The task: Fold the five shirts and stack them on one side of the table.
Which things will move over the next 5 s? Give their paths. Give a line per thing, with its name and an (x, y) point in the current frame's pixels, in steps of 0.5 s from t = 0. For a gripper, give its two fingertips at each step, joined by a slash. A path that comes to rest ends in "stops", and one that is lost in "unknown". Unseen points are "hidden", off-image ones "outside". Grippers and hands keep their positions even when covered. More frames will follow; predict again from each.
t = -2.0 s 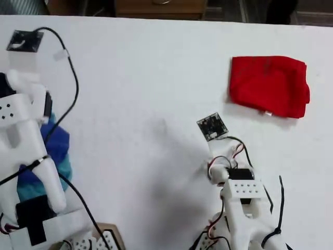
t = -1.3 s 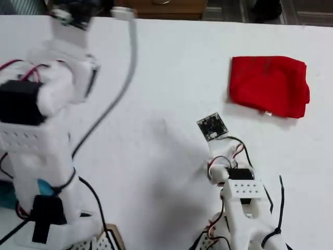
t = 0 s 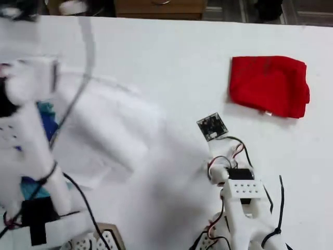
white printed shirt: (95, 126) (80, 141) (80, 142) (79, 142) (79, 142) (79, 142) (79, 142) (79, 142) (79, 142) (80, 141) (82, 139)
left gripper: (32, 94)/(38, 94) (3, 148)/(7, 146) (15, 135)/(28, 132) (89, 119)/(116, 119) (95, 118)/(118, 121) (33, 137)/(54, 133) (1, 152)/(16, 145) (7, 151)/(21, 146) (12, 150)/(23, 146) (15, 141)/(19, 140) (21, 127)/(25, 126)
right gripper: (206, 170)/(209, 168) (206, 170)/(209, 168) (206, 170)/(209, 168) (206, 170)/(209, 168) (206, 170)/(209, 168) (206, 170)/(209, 168) (206, 170)/(209, 168) (206, 170)/(209, 168) (206, 170)/(209, 168) (206, 170)/(209, 168) (198, 164)/(203, 161)

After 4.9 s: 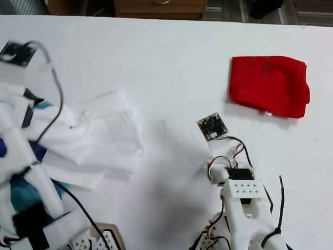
white printed shirt: (82, 140) (81, 139) (81, 139) (81, 139) (84, 135) (98, 118) (112, 100) (126, 98) (139, 120) (150, 137) (151, 137)
left gripper: (21, 127)/(25, 126) (21, 129)/(25, 129) (21, 130)/(26, 131) (21, 130)/(26, 131) (23, 127)/(28, 128) (34, 110)/(38, 111) (45, 92)/(49, 94) (56, 97)/(61, 98) (70, 133)/(74, 135) (82, 163)/(85, 165) (84, 165)/(87, 167)
right gripper: (206, 170)/(209, 168) (168, 140)/(178, 132) (132, 119)/(147, 108) (108, 134)/(120, 124) (114, 128)/(118, 125) (149, 95)/(154, 92) (184, 62)/(189, 60) (205, 60)/(211, 59) (205, 106)/(210, 104) (205, 141)/(211, 139) (207, 133)/(217, 130)

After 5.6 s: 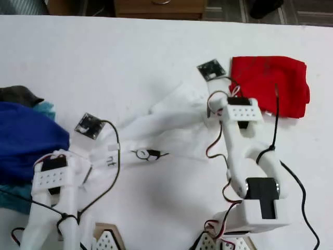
right gripper: (209, 124)/(224, 119) (206, 133)/(222, 127) (196, 138)/(211, 131) (192, 142)/(200, 138) (196, 140)/(200, 138) (203, 142)/(207, 140) (203, 165)/(210, 162) (206, 165)/(220, 159) (207, 168)/(221, 162) (204, 170)/(215, 165) (205, 168)/(210, 166)

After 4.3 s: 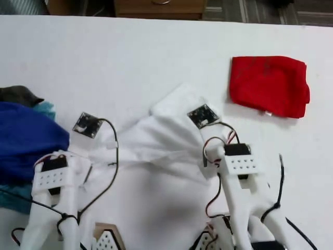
white printed shirt: (155, 140) (155, 140) (155, 138) (154, 136) (146, 130) (150, 119) (155, 120) (163, 139) (171, 160) (173, 162) (168, 149)
left gripper: (86, 167)/(89, 169) (86, 167)/(89, 169) (86, 166)/(89, 168) (81, 158)/(85, 160) (64, 126)/(68, 128) (56, 107)/(61, 108) (45, 101)/(51, 103) (30, 117)/(36, 119) (23, 119)/(30, 122) (31, 113)/(38, 116) (52, 102)/(58, 104)
right gripper: (204, 170)/(218, 165) (204, 169)/(210, 166) (208, 166)/(212, 164) (214, 148)/(218, 146) (223, 91)/(228, 90) (246, 61)/(253, 61) (271, 53)/(281, 53) (299, 76)/(313, 77) (323, 119)/(328, 119) (318, 102)/(325, 102) (282, 55)/(294, 54)

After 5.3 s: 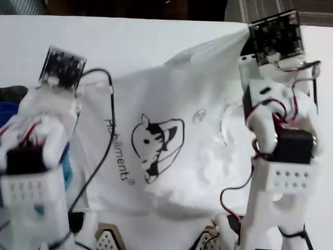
white printed shirt: (163, 138) (162, 116) (161, 117) (159, 118) (158, 122) (157, 127) (156, 127) (156, 130) (157, 141) (158, 146) (159, 149)
left gripper: (68, 95)/(73, 96) (79, 60)/(83, 62) (82, 61)/(87, 62) (86, 61)/(91, 63) (84, 65)/(88, 67) (85, 74)/(89, 76) (83, 76)/(87, 78) (77, 83)/(81, 85) (78, 117)/(82, 119) (83, 143)/(87, 145) (88, 161)/(92, 163)
right gripper: (250, 35)/(258, 34) (238, 23)/(243, 22) (234, 31)/(239, 29) (230, 39)/(235, 37) (223, 56)/(227, 54) (215, 70)/(219, 69) (217, 69)/(221, 67) (223, 71)/(228, 69) (232, 93)/(236, 92) (230, 139)/(234, 138) (226, 171)/(231, 170)

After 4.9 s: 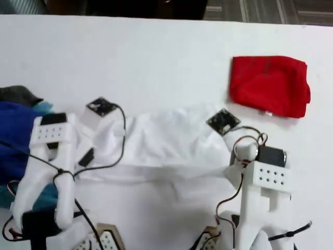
left gripper: (87, 164)/(92, 166) (89, 150)/(96, 152) (91, 136)/(100, 139) (80, 126)/(88, 128) (74, 112)/(82, 115) (76, 123)/(84, 126) (78, 150)/(86, 152) (82, 153)/(88, 156) (86, 151)/(92, 153) (90, 150)/(94, 152) (88, 154)/(95, 156)
right gripper: (228, 176)/(233, 176) (216, 151)/(225, 149) (204, 126)/(218, 122) (205, 118)/(216, 114) (207, 107)/(217, 103) (208, 104)/(219, 101) (212, 109)/(219, 107) (211, 133)/(217, 131) (209, 162)/(215, 160) (208, 185)/(214, 183) (211, 183)/(218, 181)

